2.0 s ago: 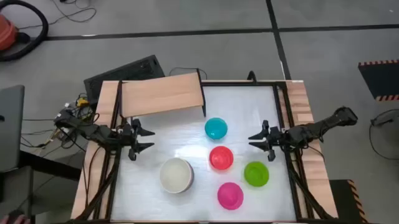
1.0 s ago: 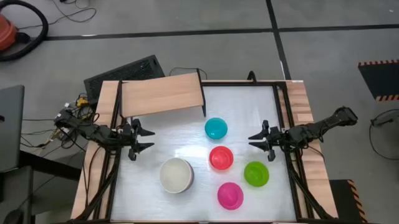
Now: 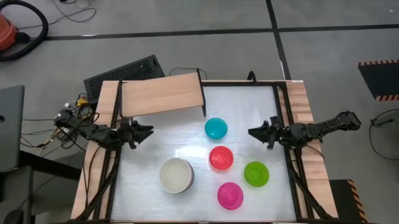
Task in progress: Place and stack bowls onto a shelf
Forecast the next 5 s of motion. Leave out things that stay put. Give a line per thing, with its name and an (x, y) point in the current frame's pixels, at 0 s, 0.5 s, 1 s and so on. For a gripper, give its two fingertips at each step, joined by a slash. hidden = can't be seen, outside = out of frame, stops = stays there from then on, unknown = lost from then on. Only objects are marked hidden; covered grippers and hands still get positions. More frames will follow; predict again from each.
robot's left gripper: (153, 127)/(153, 131) (142, 111)/(137, 110) (135, 101)/(132, 104) (149, 141)/(149, 150) (151, 153)/(150, 162) (138, 142)/(136, 151) (134, 130)/(133, 138) stops
robot's right gripper: (248, 132)/(248, 130) (254, 122)/(251, 123) (241, 114)/(243, 112) (218, 138)/(219, 134) (204, 138)/(205, 133) (182, 157)/(184, 152) (182, 157)/(186, 149) (181, 163)/(184, 156) (181, 163)/(184, 156) (185, 163)/(186, 160) (182, 157)/(182, 156)

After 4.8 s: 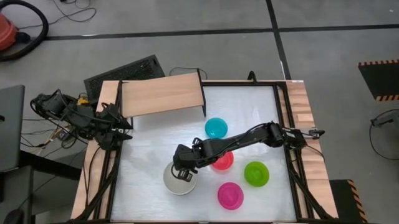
white bowl: (180, 178) (167, 156) (160, 104) (177, 91) (179, 90) (179, 90) (179, 90) (168, 88) (157, 86) (154, 88) (148, 91)
robot's left gripper: (133, 129)/(132, 137) (132, 130)/(131, 138) (129, 124)/(128, 132) (129, 121)/(129, 129) (129, 121)/(129, 129) (129, 121)/(129, 129) (128, 118)/(129, 126) (128, 118)/(129, 126) (128, 112)/(130, 120) stops
robot's right gripper: (185, 160)/(186, 160) (171, 139)/(171, 138) (175, 89)/(175, 89) (191, 85)/(192, 85) (195, 83)/(197, 82) (190, 75)/(193, 74) (206, 89)/(206, 89) (181, 98)/(181, 98) (176, 77)/(176, 77) (170, 84)/(170, 84) (166, 97)/(166, 97)

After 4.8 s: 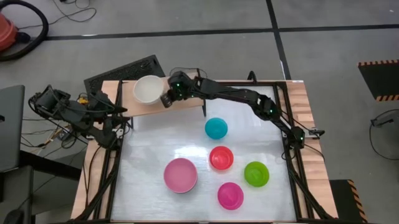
white bowl: (149, 90) (148, 91) (146, 92) (145, 93) (145, 93) (142, 97) stops
light pink bowl: (181, 175) (181, 175) (181, 175) (181, 175) (181, 175) (181, 175) (181, 175) (181, 175) (178, 172) (174, 166) (147, 118)
robot's left gripper: (128, 111)/(130, 119) (128, 111)/(130, 119) (130, 101)/(135, 110) (137, 94)/(137, 94) (144, 96)/(144, 96) (135, 105)/(135, 105) (131, 98)/(131, 98) (108, 97)/(109, 100) (95, 100)/(97, 104) stops
robot's right gripper: (164, 96)/(164, 96) (163, 82)/(163, 82) (163, 87)/(163, 87) (191, 69)/(191, 69) (208, 74)/(209, 74) (207, 76)/(207, 76) (207, 84)/(208, 83) (193, 151)/(195, 144) (186, 163)/(189, 157) (184, 154)/(184, 153) (151, 101)/(151, 101)

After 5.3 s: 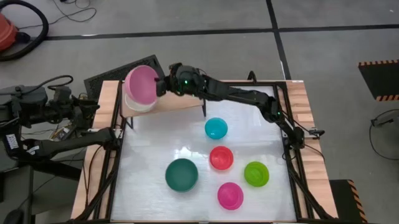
light pink bowl: (142, 85) (143, 93) (143, 93) (142, 94) (142, 94) (142, 94) (142, 94) (140, 94) stops
robot's left gripper: (96, 102)/(100, 106) (96, 101)/(100, 105) (96, 100)/(100, 104) (95, 99)/(100, 103) (94, 99)/(99, 103) (94, 98)/(99, 102) (94, 98)/(99, 102) (94, 98)/(99, 102) (94, 98)/(99, 102) (125, 93)/(125, 93) (123, 100)/(123, 100)
robot's right gripper: (155, 80)/(156, 80) (155, 87)/(156, 87) (155, 85)/(157, 84) (151, 76)/(154, 75) (154, 82)/(154, 82) (155, 84)/(156, 84) (154, 87)/(154, 87) (155, 89)/(155, 89) (151, 85)/(151, 85) (160, 72)/(161, 72) (174, 67)/(174, 67)

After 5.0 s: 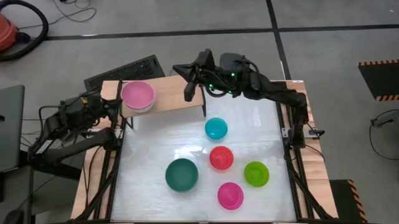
dark green bowl: (181, 175) (181, 175) (181, 175) (181, 175) (183, 176) (186, 178) (187, 176) (186, 168) (164, 134) (142, 100) (140, 89)
robot's left gripper: (123, 100)/(123, 100) (125, 101)/(125, 101) (106, 97)/(107, 99) (109, 113)/(107, 119) (110, 116)/(109, 123) (110, 116)/(109, 122) (110, 115)/(109, 121) (110, 115)/(109, 121) (110, 114)/(110, 120) (110, 112)/(110, 118) (109, 110)/(110, 115)
robot's right gripper: (174, 67)/(174, 67) (172, 75)/(173, 75) (193, 134)/(194, 131) (193, 166)/(196, 159) (193, 169)/(196, 163) (195, 167)/(197, 163) (194, 161)/(194, 161) (197, 155)/(197, 155) (171, 138)/(171, 138) (154, 92)/(155, 92) (160, 72)/(160, 72)

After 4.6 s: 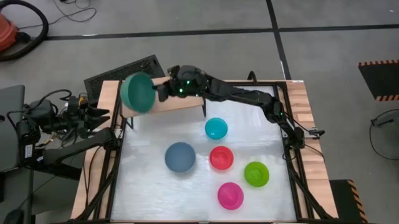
dark green bowl: (138, 93) (140, 88) (142, 83) (141, 90) (140, 91) (137, 93) stops
robot's right gripper: (153, 87)/(153, 87) (161, 72)/(161, 72) (158, 76)/(158, 76) (154, 81)/(154, 81) (155, 81)/(157, 80) (153, 78)/(155, 76) (148, 88)/(149, 86) (146, 89)/(147, 87) (188, 128)/(190, 125) (190, 144)/(195, 137) (190, 149)/(193, 145)

